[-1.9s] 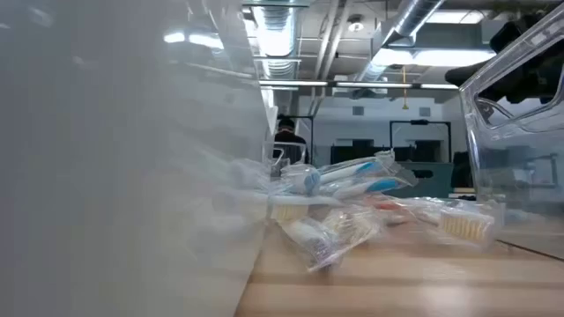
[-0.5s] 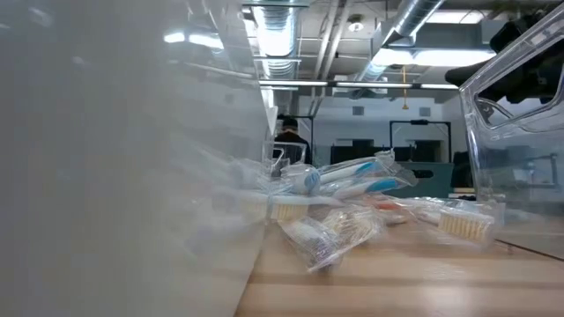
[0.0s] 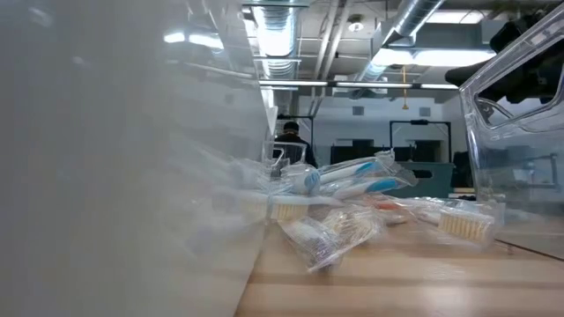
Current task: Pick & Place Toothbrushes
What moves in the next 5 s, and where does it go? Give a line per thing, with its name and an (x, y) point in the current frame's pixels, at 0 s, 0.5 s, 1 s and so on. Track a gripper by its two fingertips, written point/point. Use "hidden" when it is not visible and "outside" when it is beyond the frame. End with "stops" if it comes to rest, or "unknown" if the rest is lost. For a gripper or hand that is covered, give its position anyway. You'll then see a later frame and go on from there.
robot's left gripper: (149, 55)/(149, 55) (149, 55)/(149, 55) (149, 55)/(149, 55) (149, 55)/(149, 55) (151, 2)/(150, 2) outside outside outside (271, 11)/(271, 11) (311, 93)/(310, 93) (322, 123)/(322, 127)
robot's right gripper: (446, 80)/(446, 80) (446, 80)/(446, 80) (446, 80)/(446, 80) (446, 80)/(446, 80) (446, 80)/(446, 80) (443, 63)/(443, 63) outside outside (362, 32)/(362, 32) (370, 50)/(370, 50) (374, 48)/(374, 48)

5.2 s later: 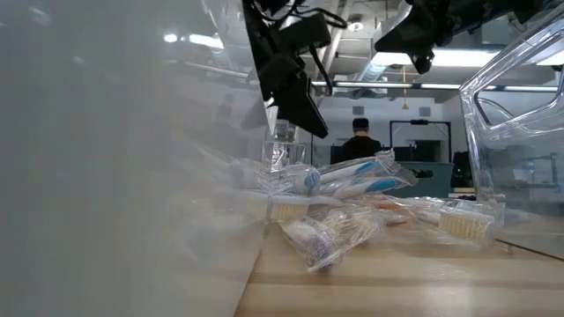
robot's left gripper: (324, 133)/(323, 138) (326, 156)/(327, 160) (326, 176)/(328, 186) (328, 182)/(330, 188) (324, 197)/(326, 204) (323, 177)/(324, 179) (320, 178)/(323, 183) (321, 180)/(323, 185) (317, 195)/(318, 201) (319, 187)/(319, 188) (327, 95)/(327, 95)
robot's right gripper: (375, 49)/(375, 49) (374, 51)/(374, 51) (375, 60)/(375, 60) stops

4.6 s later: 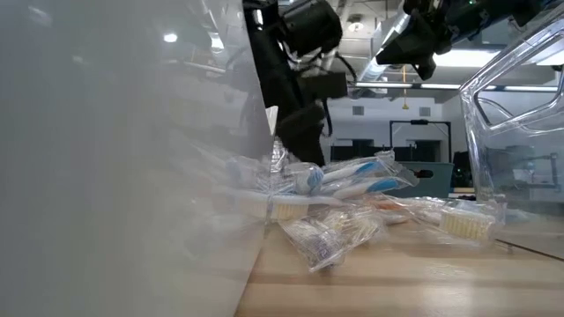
wrapped white toothbrush: hidden hidden (272, 25) (269, 16) (265, 9) (263, 6) (263, 6) (265, 9) (267, 11) (269, 15) (272, 25)
robot's left gripper: (322, 176)/(322, 176) (329, 65)/(329, 65) outside outside outside outside outside outside outside outside outside
robot's right gripper: (376, 61)/(376, 61) (375, 55)/(375, 55) outside outside outside/(307, 1) outside outside outside outside outside outside

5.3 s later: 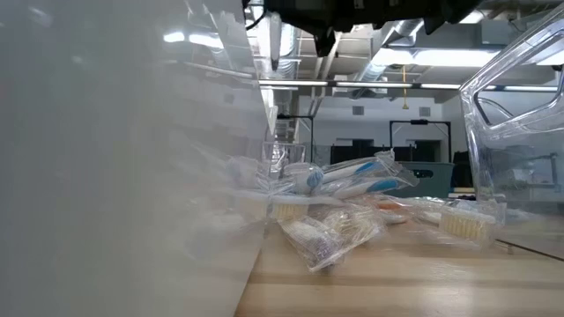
wrapped white toothbrush: (275, 33) (311, 28) (353, 14) (384, 4) (384, 35) (387, 102) (391, 134) (396, 152) (404, 168) stops
robot's right gripper: (264, 6)/(264, 8) (297, 5)/(297, 6) outside outside (378, 35)/(379, 36) (387, 119)/(388, 119) (390, 139)/(391, 139) (395, 164)/(396, 164) (399, 175)/(401, 175) (405, 175)/(407, 175) (405, 175)/(406, 175)

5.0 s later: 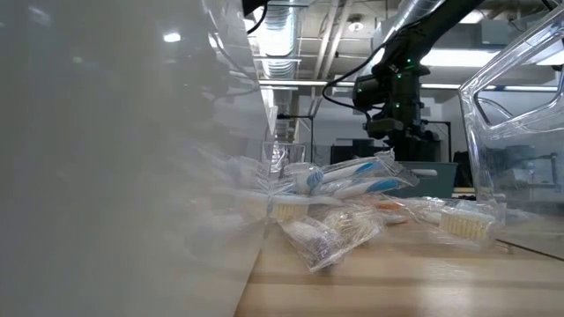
robot's left gripper: outside outside outside outside outside outside outside (279, 30)/(270, 9) (213, 113)/(201, 98) (190, 152)/(176, 145) (196, 212)/(180, 213)
robot's right gripper: (405, 175)/(406, 175) (401, 175)/(405, 175) (395, 174)/(403, 175) (361, 129)/(366, 131) (344, 72)/(346, 77) (359, 82)/(359, 86) outside outside outside outside outside

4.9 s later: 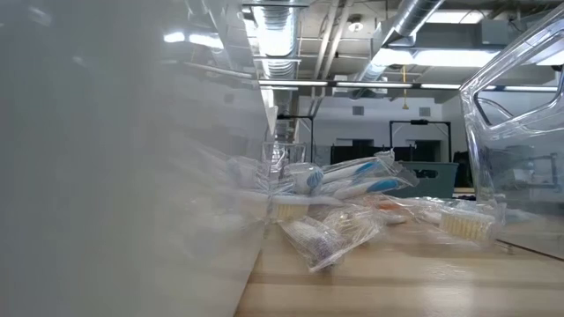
wrapped blue and white toothbrush: (340, 173) hidden hidden hidden hidden (280, 6) hidden hidden hidden hidden hidden
white plastic bin: (130, 157) (130, 157) (130, 157) (130, 157) (130, 157) (132, 157) (137, 156) (141, 156) (142, 156) (138, 157) (134, 158)
robot's left gripper: (198, 189)/(182, 187) (198, 219)/(186, 223) (201, 187)/(201, 186) (201, 31)/(201, 29) outside outside (147, 12)/(149, 10) (150, 114)/(152, 112) (120, 127)/(129, 117) (93, 131)/(137, 80) outside

